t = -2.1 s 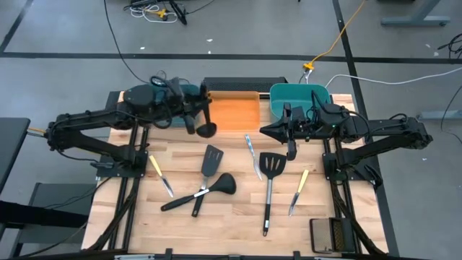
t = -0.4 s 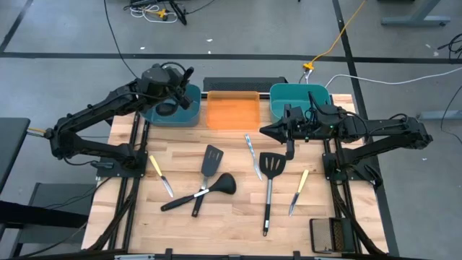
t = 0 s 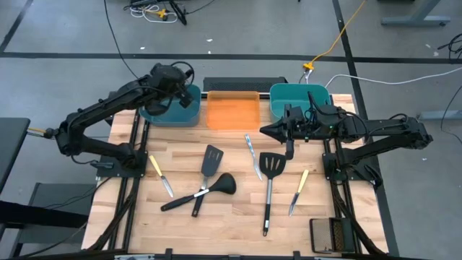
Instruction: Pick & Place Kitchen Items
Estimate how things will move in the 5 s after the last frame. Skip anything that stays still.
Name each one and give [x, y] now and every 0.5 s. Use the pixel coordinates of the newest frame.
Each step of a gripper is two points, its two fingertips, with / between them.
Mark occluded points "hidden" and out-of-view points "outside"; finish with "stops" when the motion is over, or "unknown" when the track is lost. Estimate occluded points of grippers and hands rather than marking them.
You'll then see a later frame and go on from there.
black serving spoon: [171, 94] [173, 93] [174, 90] [172, 98] [172, 99] [172, 99] [173, 100] [174, 102] stops
robot's left gripper: [181, 79]/[184, 82] [185, 80]/[188, 83] [186, 76]/[188, 79] [184, 85]/[187, 88] [183, 80]/[186, 83] [183, 81]/[186, 83] [182, 85]/[185, 88] [182, 85]/[186, 89] [180, 83]/[187, 90] [186, 83]/[193, 90] [196, 91]/[202, 98]

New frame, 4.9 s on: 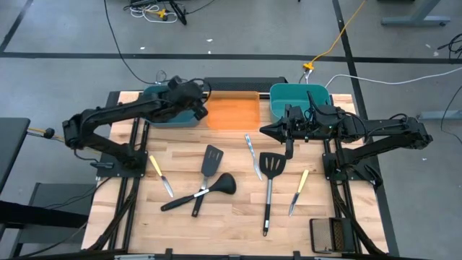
robot's left gripper: [195, 89]/[201, 96] [205, 105]/[207, 110] [212, 120]/[212, 122] [213, 127]/[213, 127] [208, 132]/[208, 132] [208, 131]/[208, 131] [207, 132]/[207, 132] [207, 132]/[207, 132] [208, 131]/[208, 132] [208, 134]/[208, 134] [207, 138]/[207, 138]
robot's right gripper: [260, 129]/[260, 129] [260, 130]/[260, 129] [260, 130]/[260, 130] [260, 136]/[260, 136] [262, 149]/[262, 149] [265, 153]/[265, 153] [266, 152]/[266, 151] [262, 161]/[262, 161] [263, 184]/[263, 183] [264, 197]/[263, 195] [270, 204]/[265, 199]

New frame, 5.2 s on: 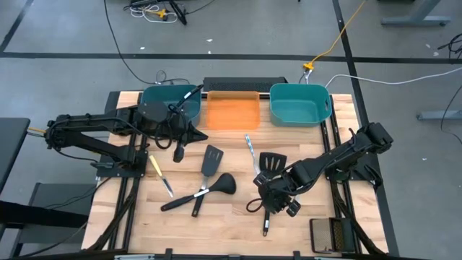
robot's right gripper: [271, 205]/[264, 198] [276, 203]/[266, 195] [278, 202]/[268, 196] [277, 203]/[267, 196] [280, 203]/[270, 196] [270, 205]/[260, 199] [273, 212]/[263, 206] [273, 211]/[263, 207] [272, 212]/[264, 208] stops

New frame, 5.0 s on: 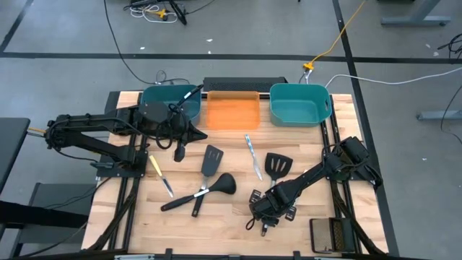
wide black slotted spatula: [272, 187] [274, 188] [274, 189] [271, 190] [270, 190] [271, 188] [272, 181] [273, 169] [276, 154] [281, 137] [293, 116]
robot's left gripper: [207, 137]/[207, 137] [207, 137]/[207, 137] [207, 137]/[207, 137] [207, 137]/[207, 137] [207, 137]/[207, 137] [207, 137]/[207, 137] [207, 135]/[207, 135] [197, 126]/[197, 126] [189, 121]/[189, 121] stops
robot's right gripper: [271, 212]/[266, 209] [271, 212]/[267, 210] [271, 212]/[267, 210] [266, 212]/[262, 210] [264, 212]/[260, 209] [266, 208]/[262, 205] [265, 200]/[262, 196] [259, 180]/[257, 175] [259, 156]/[258, 151] [257, 144]/[257, 139] [272, 114]/[272, 109]

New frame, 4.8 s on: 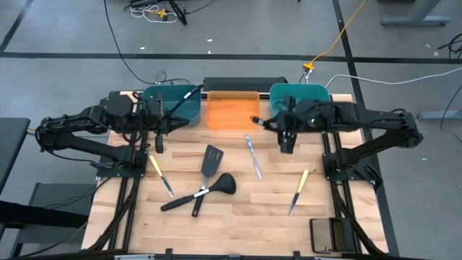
wide black slotted spatula: [288, 123] [301, 107] [310, 94] [319, 81] [322, 75] [322, 72] [318, 76] [309, 82] [303, 86] stops
robot's right gripper: [265, 127]/[265, 122] [280, 103]/[282, 98] [292, 86]/[294, 82] [312, 66]/[315, 62] [317, 59]/[321, 56] [312, 57]/[315, 53] [312, 57]/[316, 54] [303, 63]/[307, 60] [297, 67]/[300, 64] [296, 73]/[299, 70] [296, 76]/[299, 73]

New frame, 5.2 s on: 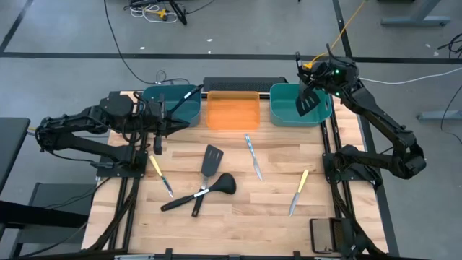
wide black slotted spatula: [304, 89] [302, 82] [309, 75] [299, 82] [292, 87] [289, 91] [289, 93] [287, 95] [281, 95] stops
robot's right gripper: [297, 74]/[300, 71] [299, 66]/[303, 63] [306, 58]/[310, 56] [294, 65]/[297, 63] [285, 70]/[288, 68] [281, 75]/[284, 73] [280, 78]/[283, 77] [280, 80]/[284, 78] [279, 83]/[286, 78] [282, 76]/[289, 70] [285, 74]/[292, 67]

